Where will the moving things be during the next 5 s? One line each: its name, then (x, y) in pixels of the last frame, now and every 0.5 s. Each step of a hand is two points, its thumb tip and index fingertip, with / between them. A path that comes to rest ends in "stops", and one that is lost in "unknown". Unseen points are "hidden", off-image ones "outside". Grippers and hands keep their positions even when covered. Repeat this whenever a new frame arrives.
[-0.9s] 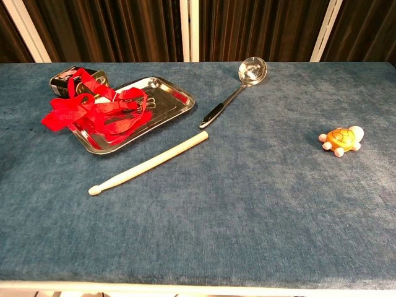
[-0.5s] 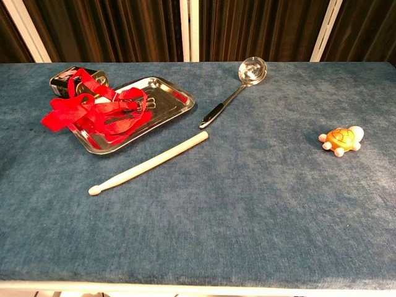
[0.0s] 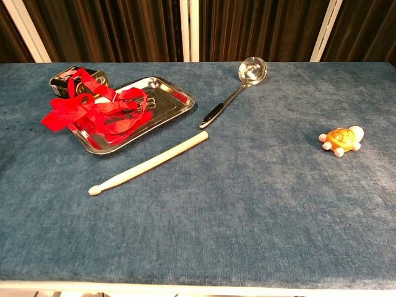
orange toy turtle: (342, 140) (342, 140) (342, 140) (342, 140) (340, 142) (350, 145) (349, 145) (350, 145) (350, 143) (350, 143) (351, 139)
right robot hand: outside (395, 104)/(377, 68) (372, 131)/(347, 99) (355, 145)/(337, 128) (345, 142)/(335, 131) (356, 145)/(345, 134) (357, 148)/(329, 115) (349, 147)/(341, 133) (355, 153)/(332, 122) (354, 152)/(334, 125) (349, 146)/(344, 131)

